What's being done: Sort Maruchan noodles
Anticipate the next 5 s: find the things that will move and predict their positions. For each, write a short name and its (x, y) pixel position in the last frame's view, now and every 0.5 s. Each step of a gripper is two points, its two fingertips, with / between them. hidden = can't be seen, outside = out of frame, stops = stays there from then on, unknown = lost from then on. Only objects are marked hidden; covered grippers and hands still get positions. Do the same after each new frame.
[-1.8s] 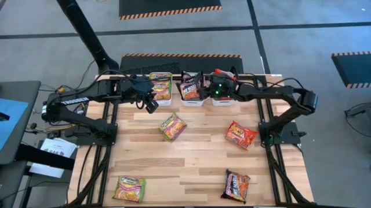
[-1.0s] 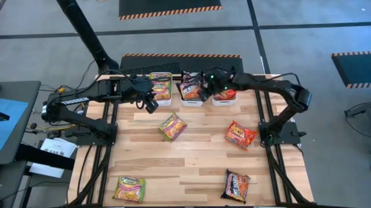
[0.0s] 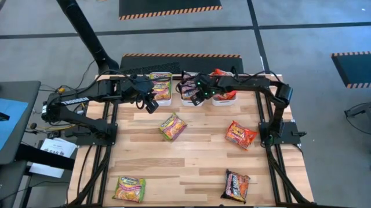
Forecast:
robot's left gripper: (154, 90)/(156, 93) (154, 90)/(156, 93) (155, 96)/(157, 99) (157, 100)/(160, 104) (159, 102)/(163, 106) (165, 114)/(169, 118) (170, 124)/(174, 128) (172, 125)/(176, 129) (173, 125)/(175, 127) (174, 130)/(174, 130) (172, 127)/(172, 127)
robot's right gripper: (196, 99)/(200, 97) (200, 93)/(204, 91) (199, 94)/(202, 92) (201, 97)/(205, 94) (207, 98)/(210, 95) (207, 103)/(211, 100) (206, 111)/(210, 107) (206, 118)/(209, 113) (206, 115)/(209, 110) stops

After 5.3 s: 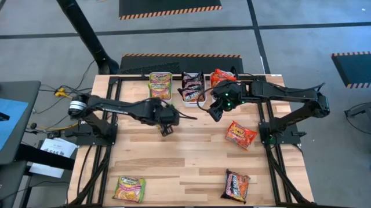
green noodle packet: (166, 117) (160, 94) (161, 84) (161, 88) (160, 90) (160, 91) (160, 92) (161, 93) stops
robot's left gripper: (167, 115)/(167, 115) (157, 87)/(157, 87) (157, 82)/(157, 82) (159, 86)/(159, 86) (161, 86)/(161, 86) (160, 88)/(160, 88) (162, 90)/(162, 90) (163, 94)/(164, 97) (163, 79)/(165, 83) (160, 83)/(162, 86) (162, 87)/(163, 90)
robot's right gripper: (206, 112)/(210, 107) (206, 110)/(210, 105) (207, 101)/(212, 97) stops

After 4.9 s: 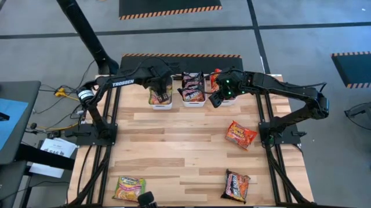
red noodle packet: (241, 135) (241, 135) (241, 135) (241, 135) (241, 135) (241, 135) (241, 135) (241, 136) (242, 138) (238, 134) (235, 124)
robot's left gripper: (162, 88)/(163, 91) (163, 78)/(164, 82) (161, 81)/(163, 84) (155, 97)/(157, 100) (154, 115)/(155, 118) (156, 120)/(157, 124) stops
robot's right gripper: (208, 98)/(213, 94) (209, 99)/(214, 96) (222, 116)/(226, 112) (233, 135)/(238, 129) (245, 142)/(251, 134) (246, 141)/(252, 134) (243, 132)/(248, 126) (240, 133)/(246, 128) (241, 134)/(242, 133) (239, 133)/(239, 133) (235, 123)/(235, 123)

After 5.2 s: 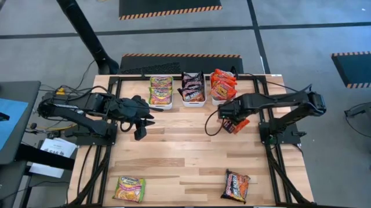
red noodle packet: (235, 120) (229, 102) (224, 88) (224, 89) stops
robot's left gripper: (154, 118)/(155, 122) (154, 108)/(156, 112) (152, 97)/(155, 101) (151, 92)/(153, 95) (151, 91)/(153, 95) (150, 91)/(153, 94) (150, 90)/(153, 93) (149, 91)/(151, 94) (148, 91)/(150, 95) (147, 90)/(149, 93) (146, 89)/(149, 92)
robot's right gripper: (235, 118)/(235, 118) (231, 95)/(231, 95) (229, 82)/(229, 82) (227, 88)/(227, 88) (227, 90)/(227, 88) (230, 87)/(231, 83) (223, 101)/(224, 97) (223, 102)/(225, 99) (224, 101)/(226, 98) (223, 96)/(225, 94) (226, 100)/(228, 97)

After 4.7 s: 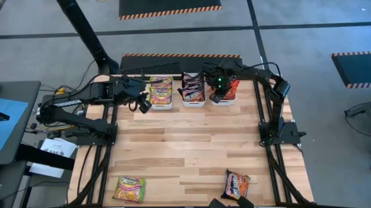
robot's left gripper: (146, 89)/(149, 92) (146, 89)/(149, 92) (146, 89)/(149, 93) (146, 89)/(149, 93) (146, 90)/(148, 93) (145, 90)/(148, 93) (146, 90)/(148, 93) (148, 96)/(150, 99) (147, 105)/(148, 109) (146, 114)/(147, 119) (146, 117)/(147, 121)
robot's right gripper: (223, 96)/(225, 93) (223, 98)/(225, 95) (212, 96)/(213, 93) (217, 98)/(219, 95) (215, 99)/(217, 97) (213, 96)/(215, 94) (209, 98)/(211, 95) (210, 108)/(212, 105) (219, 130)/(221, 128) (232, 153)/(234, 151) (242, 174)/(249, 168)

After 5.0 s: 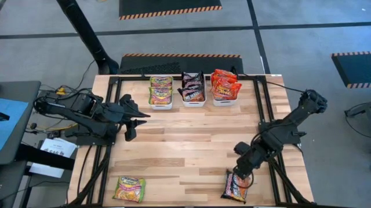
black noodle packet: (236, 186) (236, 186) (236, 186) (236, 190) (237, 193) (215, 175) (196, 142) (191, 113) (192, 104) (191, 99) (191, 96)
robot's right gripper: (242, 174)/(249, 168) (240, 183)/(248, 176) (235, 191)/(242, 183) (234, 189)/(241, 184) (236, 188)/(236, 188) (217, 177)/(217, 177) (192, 144)/(192, 144) (189, 108)/(190, 108) (194, 95)/(194, 95) (194, 93)/(194, 93) (194, 90)/(195, 90)

